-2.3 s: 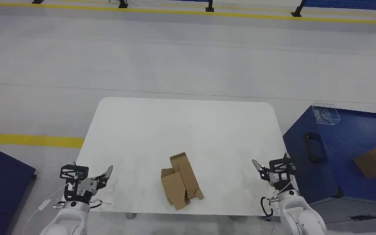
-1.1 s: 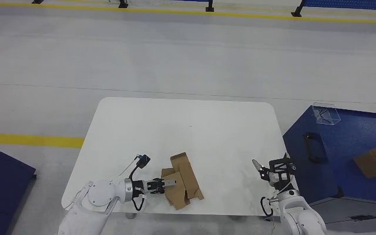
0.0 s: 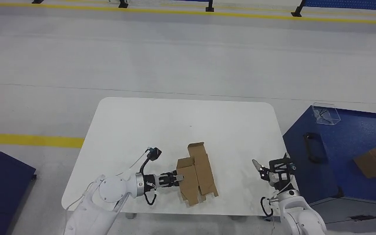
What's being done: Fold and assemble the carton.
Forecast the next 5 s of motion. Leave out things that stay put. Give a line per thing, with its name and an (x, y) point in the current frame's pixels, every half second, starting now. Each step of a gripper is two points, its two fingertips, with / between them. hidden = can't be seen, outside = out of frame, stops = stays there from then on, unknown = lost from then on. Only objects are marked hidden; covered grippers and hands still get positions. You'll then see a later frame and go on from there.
brown cardboard carton: (197, 174) (207, 175) (215, 186) (224, 190) (229, 189) (227, 180) (226, 176) (228, 171) (230, 167) (218, 144) (219, 127)
robot's left gripper: (184, 177)/(184, 177) (195, 179)/(195, 179) (202, 188)/(202, 189) (212, 193)/(212, 193) (214, 190)/(214, 190) (209, 178)/(209, 178) (209, 176)/(209, 176) (208, 177)/(208, 177) (165, 159)/(166, 153) stops
robot's right gripper: (251, 161)/(285, 155) (260, 162)/(278, 156) (264, 167)/(263, 171) (255, 158)/(247, 167) (240, 162)/(239, 164) (249, 161)/(241, 168) (242, 173)/(234, 178) (233, 177)/(233, 177) (238, 168)/(238, 168) (232, 149)/(232, 149) (227, 134)/(226, 134)

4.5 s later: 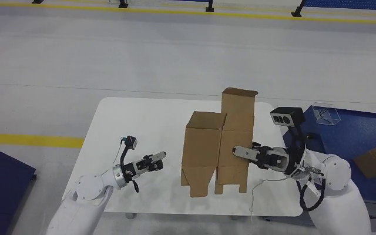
brown cardboard carton: (218, 144) (219, 127) (219, 131) (231, 126) (233, 121) (235, 116) (233, 115) (217, 131) (206, 150) (221, 140) (237, 127)
robot's right gripper: (232, 149)/(232, 149) (227, 134)/(226, 134) (223, 145)/(223, 145) (231, 138)/(231, 139) (218, 149)/(217, 148) (214, 149)/(214, 148) (241, 114)/(242, 114) (228, 128)/(229, 128) (215, 149)/(215, 148) (234, 142)/(234, 142) (236, 138)/(236, 138)

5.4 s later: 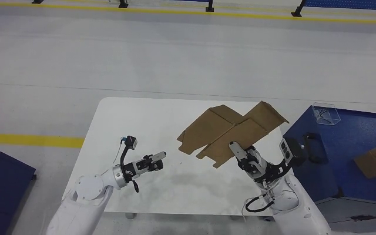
brown cardboard carton: (231, 132) (231, 131) (218, 136) (202, 148) (206, 158) (198, 167) (190, 175) (190, 177) (189, 179) (189, 182) (192, 181)
robot's left gripper: (164, 160)/(165, 153) (164, 160)/(165, 153) (164, 160)/(165, 153) (164, 160)/(165, 153) (164, 160)/(165, 153) (150, 152)/(147, 149) (171, 172)/(173, 172) (170, 169)/(170, 170) (173, 180)/(173, 180) (172, 178)/(172, 178) (174, 182)/(177, 195)
robot's right gripper: (230, 142)/(230, 141) (230, 142)/(230, 141) (223, 137)/(223, 137) (205, 167)/(204, 167) (213, 150)/(212, 150) (207, 168)/(207, 168) (199, 178)/(199, 178) (203, 176)/(200, 178) (225, 153)/(211, 166) (209, 158)/(209, 158) (210, 156)/(210, 156)

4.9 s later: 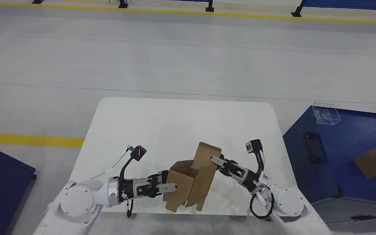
brown cardboard carton: (191, 179) (197, 189) (200, 182) (200, 178) (205, 171) (223, 162) (225, 163) (225, 163) (226, 164) (226, 165) (223, 166)
robot's left gripper: (172, 178)/(175, 188) (183, 195)/(186, 215) (189, 195)/(194, 214) (184, 180)/(188, 195) (175, 166)/(172, 173) (168, 171)/(131, 138) (183, 182)/(152, 147) (192, 181)/(161, 147) (193, 174)/(165, 144) (188, 168)/(159, 140) (189, 168)/(159, 140)
robot's right gripper: (210, 157)/(210, 157) (204, 161)/(204, 161) (204, 159)/(204, 159) (211, 154)/(211, 154) (220, 145)/(220, 145) (239, 136)/(238, 136) (244, 140)/(243, 140) (245, 141)/(245, 141) (247, 142)/(246, 142) (250, 143)/(250, 143) (246, 144)/(246, 144)

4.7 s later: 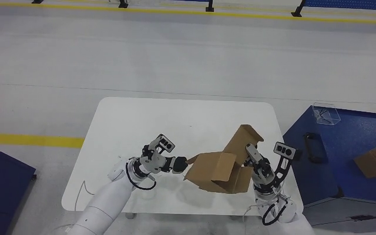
brown cardboard carton: (223, 167) (222, 166) (217, 165) (220, 163) (221, 161) (217, 161) (215, 160) (212, 159) stops
robot's left gripper: (187, 163)/(158, 136) (188, 168)/(158, 140) (189, 170)/(163, 145) (190, 171)/(162, 144) (192, 173)/(166, 147) (190, 166)/(176, 153) (187, 165)/(173, 152) (188, 167)/(172, 151) (190, 168)/(174, 153) (188, 165)/(176, 154) (180, 159)/(180, 158)
robot's right gripper: (248, 144)/(247, 144) (247, 144)/(246, 143) (243, 144)/(243, 143) (246, 141)/(246, 141) (246, 141)/(245, 141) (246, 142)/(246, 142) (241, 142)/(241, 142) (241, 141)/(241, 141) (238, 144)/(237, 144) stops

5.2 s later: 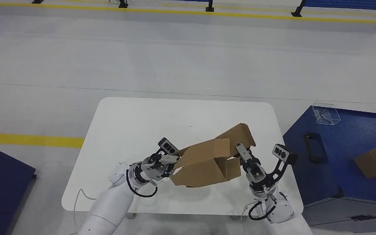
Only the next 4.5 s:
brown cardboard carton: (211, 159) (200, 156) (192, 154) (192, 155) (193, 156) (195, 160) (199, 166) (201, 169) stops
robot's left gripper: (179, 159)/(179, 158) (176, 157)/(175, 156) (174, 154)/(174, 154) (174, 162)/(174, 162) (179, 161)/(178, 160) (178, 159)/(178, 159) (182, 166)/(182, 166) (185, 170)/(184, 169) (187, 174)/(172, 160) (186, 175)/(169, 158)
robot's right gripper: (238, 144)/(238, 144) (250, 143)/(233, 136) (266, 147)/(236, 140) (244, 148)/(216, 167) (231, 149)/(206, 168) (248, 148)/(217, 168) (229, 153)/(206, 173) (209, 163)/(209, 164) (210, 163)/(210, 163) (214, 155)/(214, 155)

